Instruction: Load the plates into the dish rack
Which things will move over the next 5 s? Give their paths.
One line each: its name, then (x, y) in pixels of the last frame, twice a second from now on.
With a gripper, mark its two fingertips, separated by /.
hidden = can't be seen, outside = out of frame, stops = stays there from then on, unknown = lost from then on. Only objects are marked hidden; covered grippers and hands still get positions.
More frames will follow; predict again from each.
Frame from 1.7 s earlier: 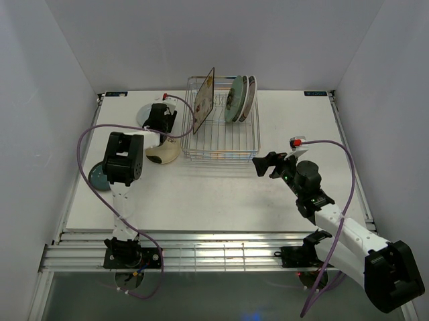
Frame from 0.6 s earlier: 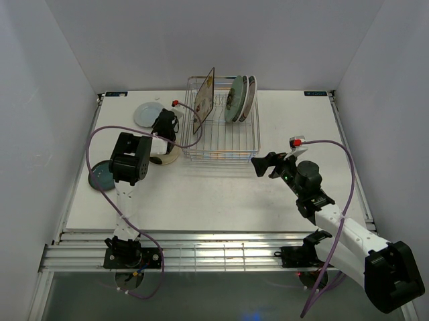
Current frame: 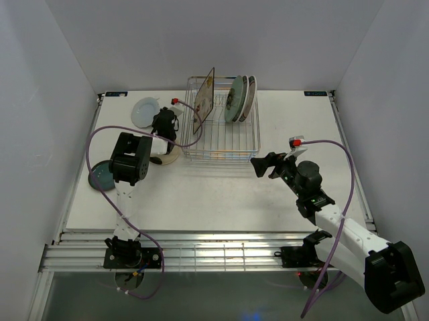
small pale blue plate: (145, 112) (148, 115) (149, 116) hidden (157, 125) stops
robot's left gripper: (155, 117)/(156, 117) (152, 116)/(152, 116) (149, 108)/(150, 108) (153, 108)/(154, 108) (155, 107)/(156, 107) (147, 111)/(163, 116) (140, 113)/(157, 117) (139, 120)/(157, 122) (129, 122)/(145, 120) (134, 123)/(146, 117) (136, 125)/(146, 118)

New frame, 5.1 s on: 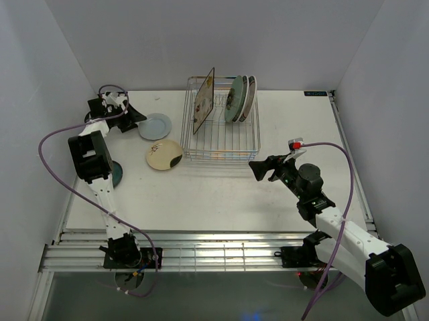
small pale blue plate: (155, 126) (155, 126) (156, 126) (156, 126) (157, 129) (151, 126) (145, 120) (144, 116) (146, 119) (157, 126) (168, 131)
robot's left gripper: (137, 125)/(146, 118) (140, 126)/(144, 120) (142, 126)/(144, 124) (143, 125)/(144, 124) (143, 126)/(144, 125) (138, 118)/(139, 118) (134, 114)/(135, 114) (132, 108)/(133, 108) (135, 101)/(136, 101) (146, 106)/(147, 106) (164, 112)/(165, 112)
robot's right gripper: (250, 161)/(267, 157) (250, 161)/(267, 157) (250, 161)/(267, 156) (251, 160)/(267, 155) (251, 160)/(268, 155) (251, 161)/(268, 155) (251, 162)/(268, 157) (248, 164)/(264, 159) (240, 169)/(252, 158) (236, 175)/(244, 162) (215, 170)/(219, 164)

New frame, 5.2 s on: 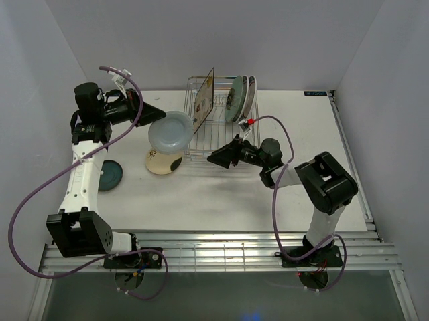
small pale blue plate: (171, 132) (171, 132) (171, 133) (170, 133) (170, 133) (177, 126) (187, 118) (208, 105) (228, 93) (235, 87) (229, 88)
robot's left gripper: (165, 113)/(166, 113) (165, 113)/(166, 113) (165, 113)/(166, 114) (166, 114)/(166, 114) (165, 113)/(168, 115) (157, 106)/(167, 111) (144, 103)/(161, 107) (138, 99)/(156, 103) stops
robot's right gripper: (207, 158)/(211, 153) (196, 145)/(199, 139) (185, 141)/(186, 133) (184, 136)/(184, 136) (184, 136)/(184, 136) (186, 131)/(186, 131) (200, 123)/(201, 123) (230, 112)/(230, 112) (241, 103)/(241, 103) (239, 91)/(239, 91) (233, 93)/(234, 93)

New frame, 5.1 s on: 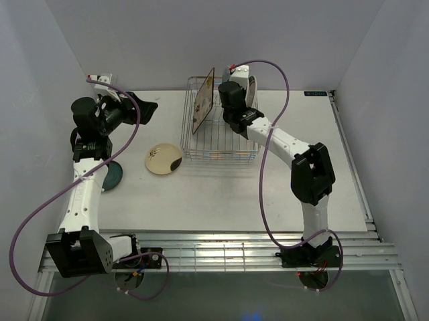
small pale blue plate: (229, 88) hidden hidden hidden hidden hidden hidden (225, 104) stops
robot's left gripper: (138, 100)/(157, 103) (139, 100)/(157, 104) (139, 100)/(157, 104) (139, 100)/(157, 104) (139, 100)/(157, 104) (139, 100)/(158, 104) (139, 100)/(158, 104) (143, 106)/(160, 108) (143, 114)/(160, 115) (146, 132)/(162, 131) (145, 138)/(160, 136)
robot's right gripper: (233, 94)/(234, 94) (235, 101)/(235, 102) (233, 102)/(233, 103) (230, 103)/(230, 103) (227, 104)/(229, 105) (224, 107)/(228, 108) (223, 107)/(232, 109) (225, 118)/(241, 119) (229, 138)/(245, 136) (232, 161)/(247, 156) (230, 163)/(244, 157)

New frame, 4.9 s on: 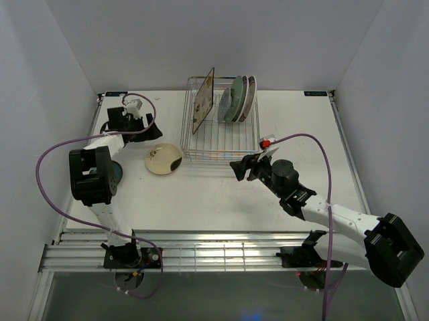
cream plate with dark patch: (164, 159) (164, 159) (165, 159) (167, 160) (169, 159) (164, 157) (155, 153) (152, 148) (156, 146) (158, 147) (160, 148)
robot's left gripper: (146, 136)/(161, 134) (146, 147)/(160, 146) (148, 155)/(158, 155) (152, 157)/(155, 157) (155, 156)/(155, 156) (150, 151)/(150, 151) (136, 147)/(136, 147) (134, 143)/(134, 143) (139, 140)/(139, 140) stops
robot's right gripper: (230, 162)/(244, 156) (229, 164)/(243, 157) (228, 164)/(242, 157) (229, 164)/(243, 158) (229, 164)/(243, 157) (228, 164)/(242, 157) (226, 167)/(239, 160) (223, 169)/(235, 161) (212, 172)/(224, 163) (194, 160)/(204, 154) (178, 150)/(187, 145)

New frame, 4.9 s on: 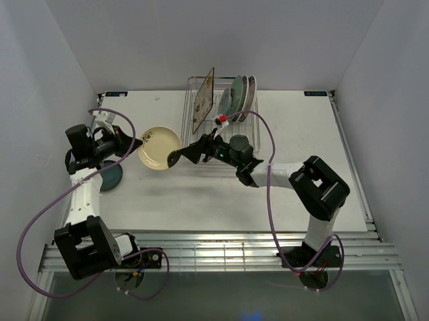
cream plate with dark patch: (160, 148) (160, 149) (162, 148) (165, 148) (172, 143) (186, 134) (206, 114) (223, 95) (232, 88) (229, 84) hidden
robot's left gripper: (142, 141)/(142, 141) (143, 142)/(143, 142) (144, 142)/(144, 142) (137, 141)/(151, 144) (135, 138)/(150, 143) (130, 138)/(147, 141) (127, 138)/(145, 140) stops
robot's right gripper: (180, 150)/(189, 145) (174, 147)/(180, 144) (178, 146)/(178, 146) (176, 149)/(177, 149) (186, 142)/(186, 142) (202, 133)/(202, 133) (221, 117)/(222, 117) (238, 100)/(238, 101) (245, 94)/(245, 94) (239, 87)/(239, 87) (237, 88)/(237, 88)

